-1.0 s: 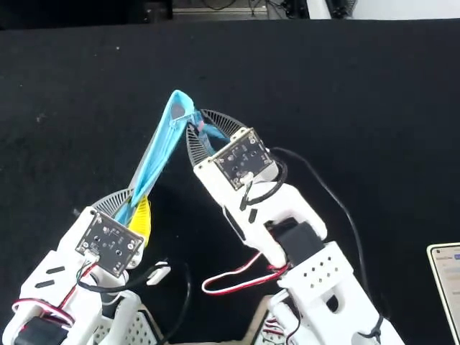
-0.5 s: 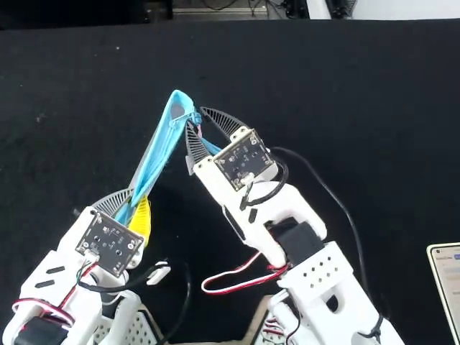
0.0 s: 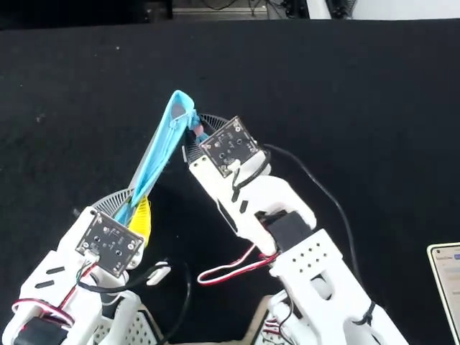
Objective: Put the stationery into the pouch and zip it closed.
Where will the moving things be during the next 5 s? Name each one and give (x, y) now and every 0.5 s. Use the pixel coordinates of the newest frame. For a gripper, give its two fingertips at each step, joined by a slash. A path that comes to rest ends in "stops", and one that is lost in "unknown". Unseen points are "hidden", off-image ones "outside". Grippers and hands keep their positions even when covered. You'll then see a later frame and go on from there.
translucent pouch with blue trim: (152, 162) (153, 164) (154, 165) (154, 165) (151, 161) (149, 150) (152, 145) (151, 147) (171, 173) (187, 190) (190, 194)
left gripper: (141, 189)/(146, 192) (141, 191)/(146, 194) (141, 193)/(146, 196) (140, 194)/(145, 197) (135, 189)/(141, 192) (135, 171)/(145, 176) (148, 153)/(167, 160) (149, 152)/(175, 160) (140, 140)/(172, 147) (127, 148)/(157, 154) (112, 180)/(134, 183)
right gripper: (188, 123)/(193, 116) (200, 109)/(205, 101) (210, 94)/(216, 86) (223, 83)/(231, 77) (244, 103)/(265, 92) (253, 142)/(283, 126) (260, 170)/(276, 163) (262, 182)/(273, 178) (262, 183)/(272, 179) (267, 187)/(277, 183) (275, 194)/(285, 190)

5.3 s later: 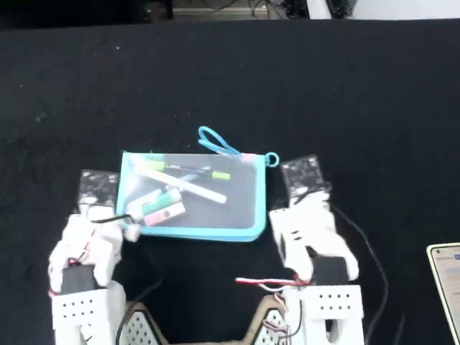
translucent pouch with blue trim: (192, 196) (192, 196) (192, 196) (199, 193) (211, 189) (214, 188) stops
left gripper: (103, 199)/(120, 201) (103, 200)/(118, 204) (106, 200)/(117, 204) (124, 200)/(130, 203) (127, 204)/(133, 206) (86, 211)/(92, 211) (75, 213)/(81, 213) (75, 213)/(81, 213) (77, 213)/(82, 212) (80, 210)/(86, 209) (80, 210)/(86, 209)
right gripper: (280, 198)/(290, 194) (299, 198)/(309, 197) (310, 198)/(321, 198) (310, 198)/(321, 198) (309, 202)/(319, 202) (306, 212)/(315, 212) (310, 214)/(319, 215) (303, 218)/(311, 218) stops

